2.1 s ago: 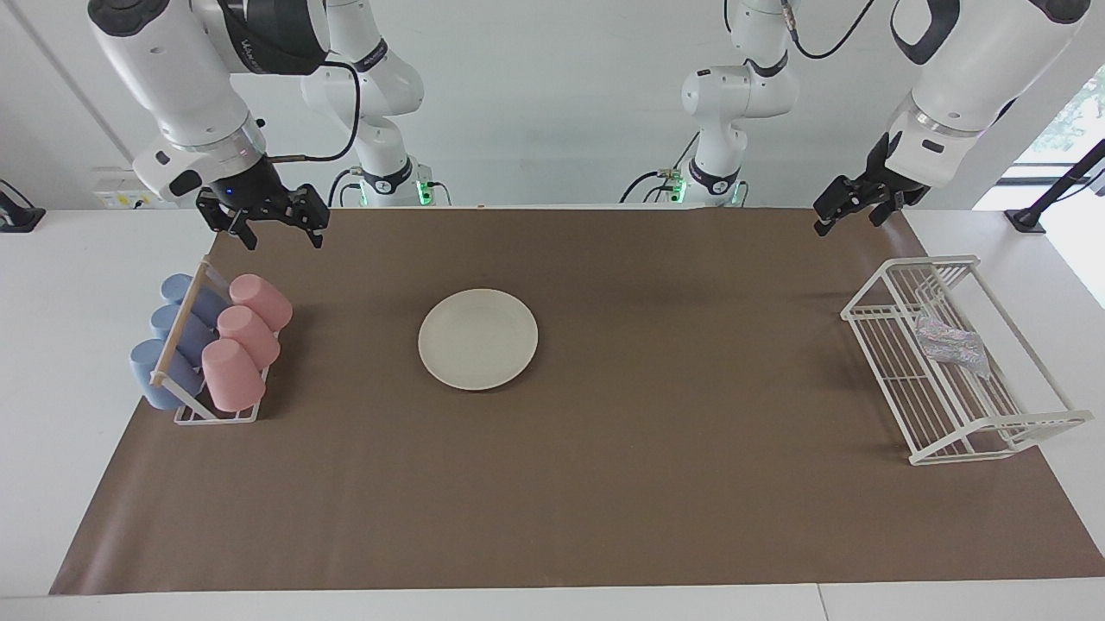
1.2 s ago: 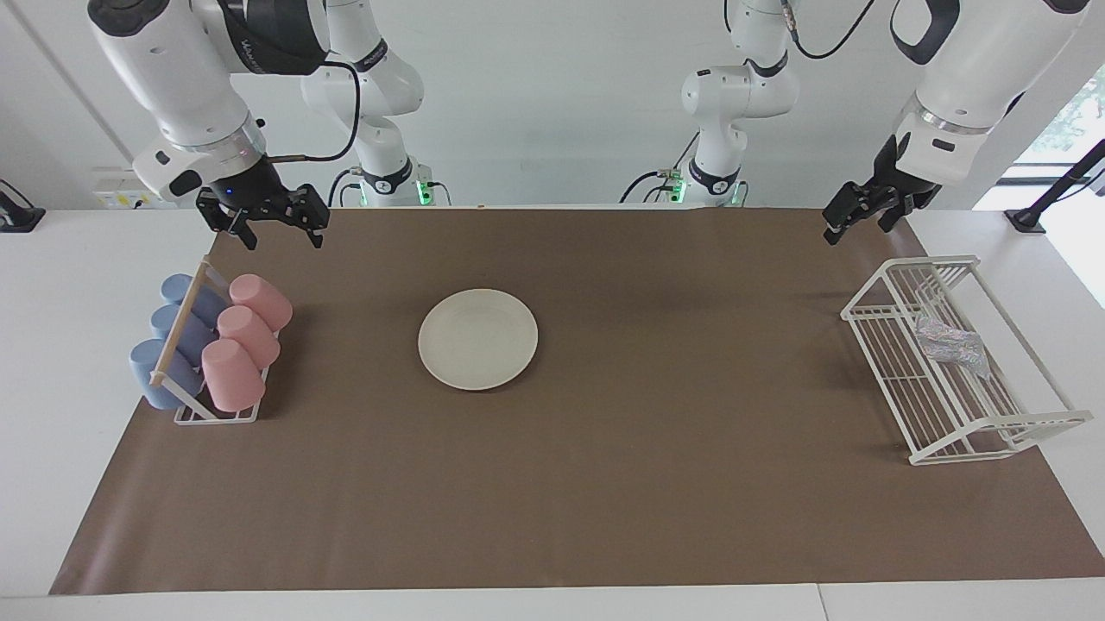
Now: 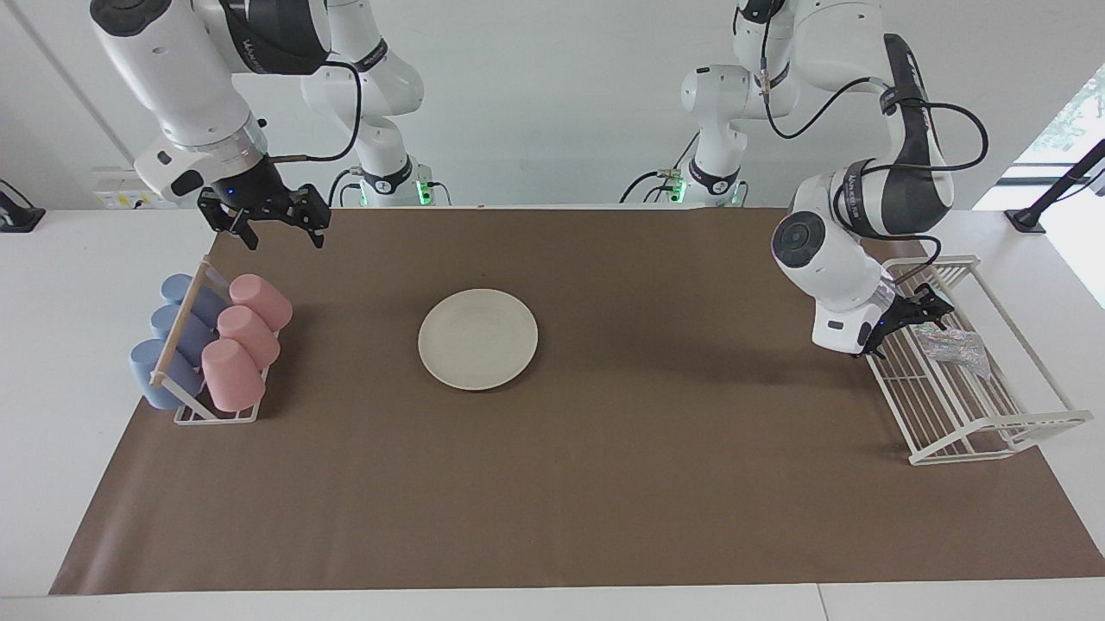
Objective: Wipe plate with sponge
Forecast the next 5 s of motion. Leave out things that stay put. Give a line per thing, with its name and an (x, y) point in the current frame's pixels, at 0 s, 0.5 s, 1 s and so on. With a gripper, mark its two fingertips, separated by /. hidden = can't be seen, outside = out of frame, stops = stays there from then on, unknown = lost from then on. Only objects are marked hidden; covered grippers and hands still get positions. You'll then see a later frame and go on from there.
silver mesh sponge: (951, 343) (951, 343) (953, 347) (961, 349) (962, 343) (924, 316) (832, 295) (773, 286) (711, 275) (654, 255) (635, 255)
robot's left gripper: (887, 353)/(942, 326) (910, 358)/(965, 329) (923, 359)/(956, 341) (942, 355)/(944, 353) (953, 349)/(956, 348) (921, 308)/(923, 307) (843, 297)/(845, 296) (800, 287)/(800, 287) (738, 277)/(738, 277) (679, 259)/(678, 259) (656, 259)/(655, 259)
robot's right gripper: (257, 246)/(319, 244) (261, 246)/(322, 244) (261, 246)/(323, 244) (261, 247)/(322, 245) (260, 247)/(321, 249) (264, 238)/(320, 249) (310, 219)/(350, 246) (385, 206)/(411, 241) (477, 220)/(492, 255) (564, 222)/(582, 254) (604, 227)/(618, 260)

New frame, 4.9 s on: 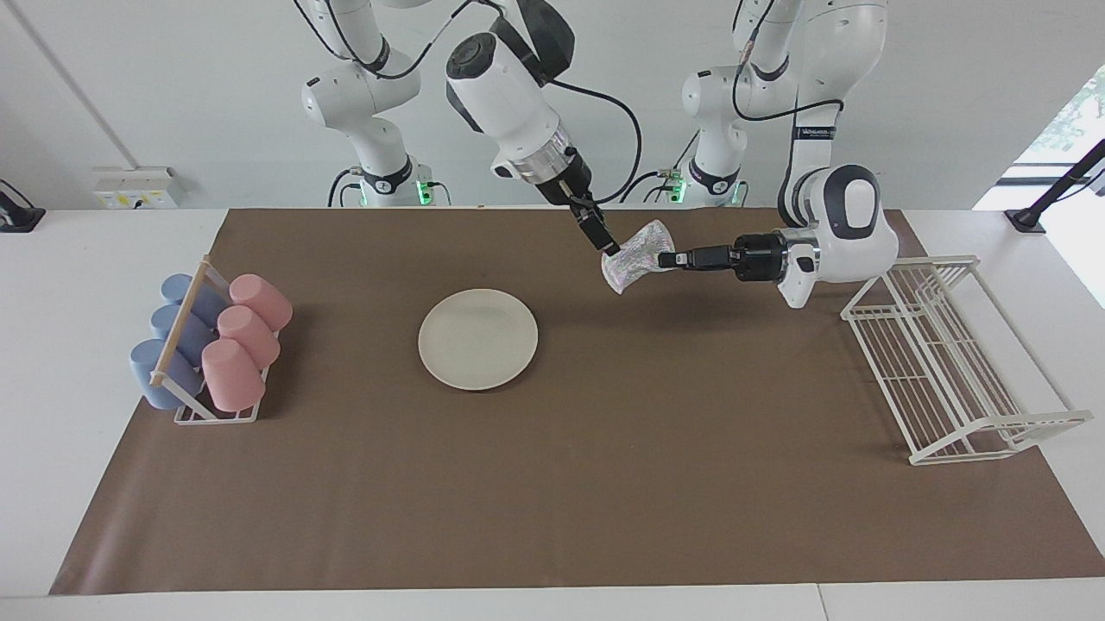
silver mesh sponge: (637, 255) (621, 252) (620, 250) (623, 247) (614, 254) (549, 298) (507, 320) (505, 331) (469, 344) (469, 345) (494, 334)
robot's left gripper: (662, 261)/(662, 261) (642, 254)/(642, 255) (642, 254)/(641, 254) (642, 253)/(641, 253) (641, 252)/(639, 254) (656, 248)/(645, 257) (656, 254)/(652, 263) (678, 258)/(690, 271) (701, 261)/(727, 276) (707, 261)/(741, 277) (715, 262)/(750, 278)
robot's right gripper: (599, 220)/(615, 252) (620, 240)/(626, 274) (611, 238)/(619, 274) (619, 245)/(624, 262) (614, 258)/(616, 262) (541, 303)/(543, 307) (502, 325)/(504, 329) (499, 332)/(501, 335) (462, 347)/(464, 350) (462, 346)/(465, 350) (495, 334)/(496, 337)

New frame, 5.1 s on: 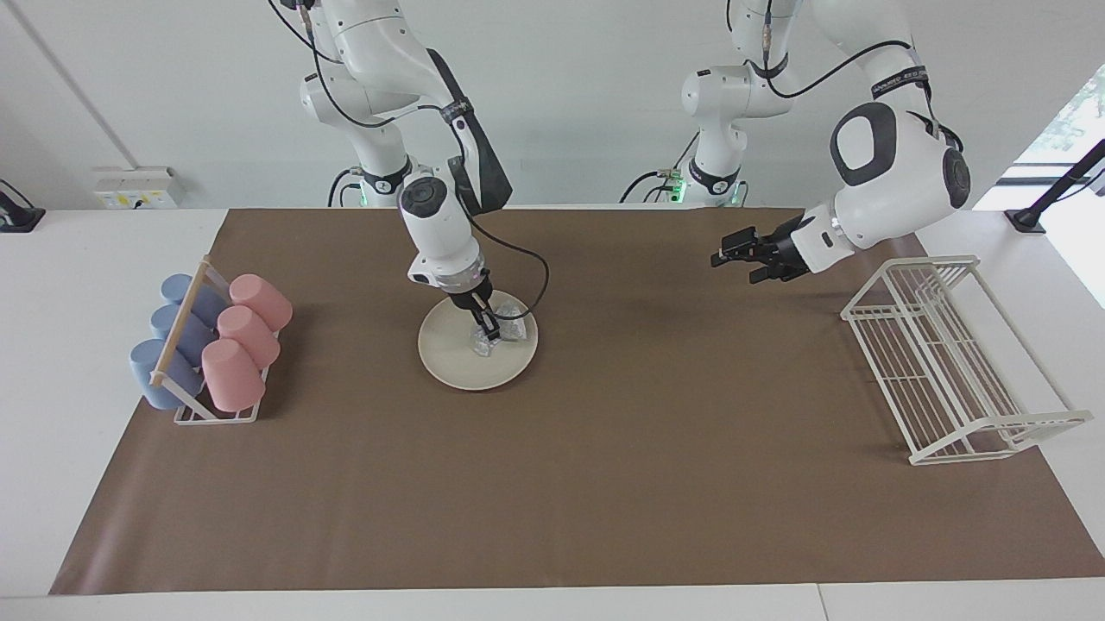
silver mesh sponge: (497, 333) (456, 346) (496, 331) (508, 323) (526, 308) (553, 274) (589, 245) stops
robot's left gripper: (715, 263)/(750, 278) (715, 263)/(750, 279) (703, 263)/(740, 280) (706, 266)/(742, 283) (708, 269)/(745, 285) (684, 267)/(710, 284) (667, 242)/(678, 263) (645, 229)/(649, 255) (623, 227)/(629, 252) (609, 239)/(611, 245) (610, 242)/(611, 243)
robot's right gripper: (493, 334)/(495, 338) (449, 352)/(451, 355) (498, 332)/(500, 335) (503, 331)/(505, 334) (517, 313)/(519, 316) (553, 275)/(554, 279) (583, 250)/(585, 254) stops

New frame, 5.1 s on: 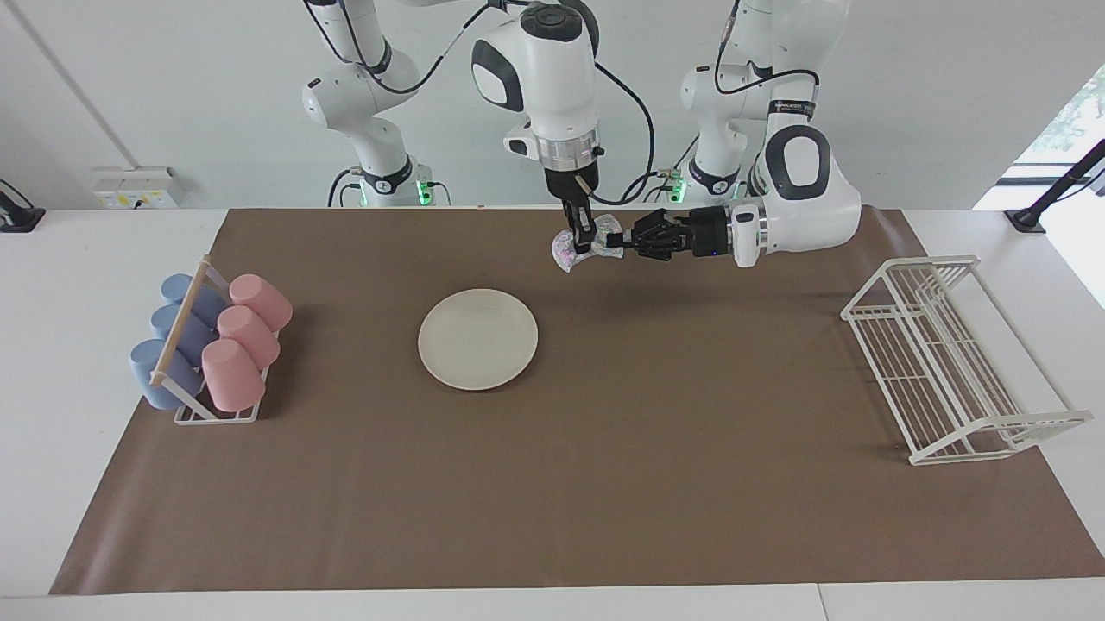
silver mesh sponge: (587, 243) (595, 253) (609, 273) (631, 284) (689, 283) (777, 269) (864, 249) (926, 271) (954, 322) (955, 339) (949, 341)
robot's left gripper: (610, 242)/(611, 243) (616, 249)/(616, 249) (630, 272)/(630, 273) (641, 281)/(642, 281) (688, 276)/(690, 276) (779, 261)/(781, 260) (855, 242)/(857, 240) (914, 272)/(916, 271) (941, 334)/(942, 333) (941, 343)/(943, 341) (935, 344)/(936, 343)
robot's right gripper: (582, 246)/(584, 252) (548, 227)/(565, 257) (474, 220)/(508, 249) (370, 230)/(419, 247) (311, 237)/(367, 242) (290, 242)/(349, 238) (264, 241)/(325, 238) (237, 240)/(298, 239) (233, 243)/(295, 241) (215, 241)/(277, 242) (211, 241)/(273, 241)

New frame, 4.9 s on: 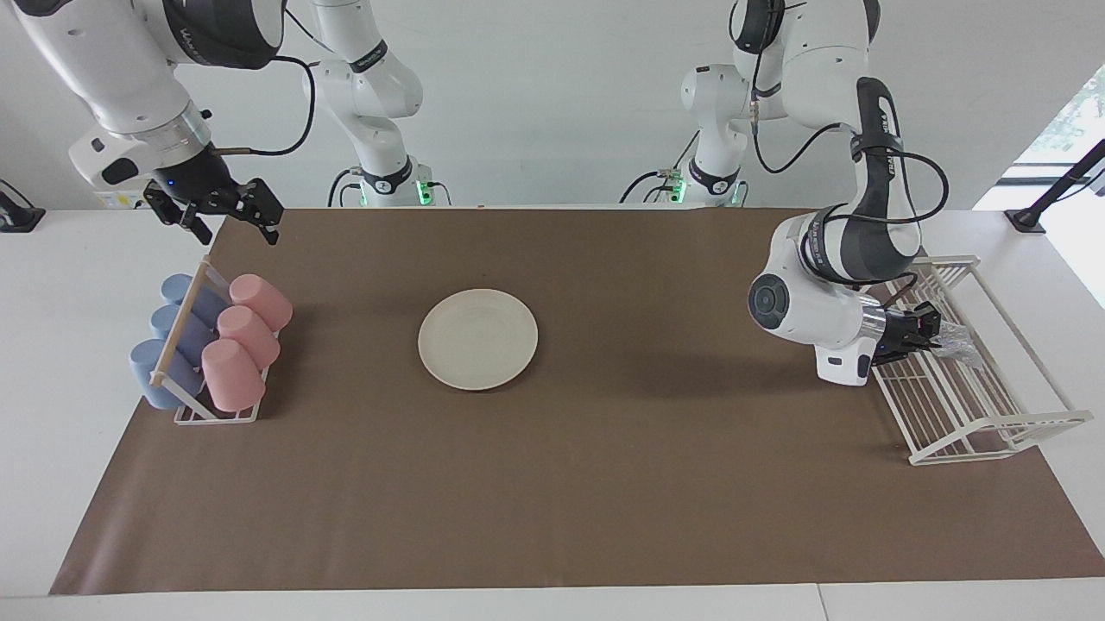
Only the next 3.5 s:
robot's left gripper: (935, 344)/(937, 343) (924, 351)/(945, 336) (906, 360)/(953, 325) (895, 353)/(948, 319) (878, 296)/(931, 267) (840, 224)/(890, 211) (812, 234)/(863, 222) (815, 233)/(865, 222)

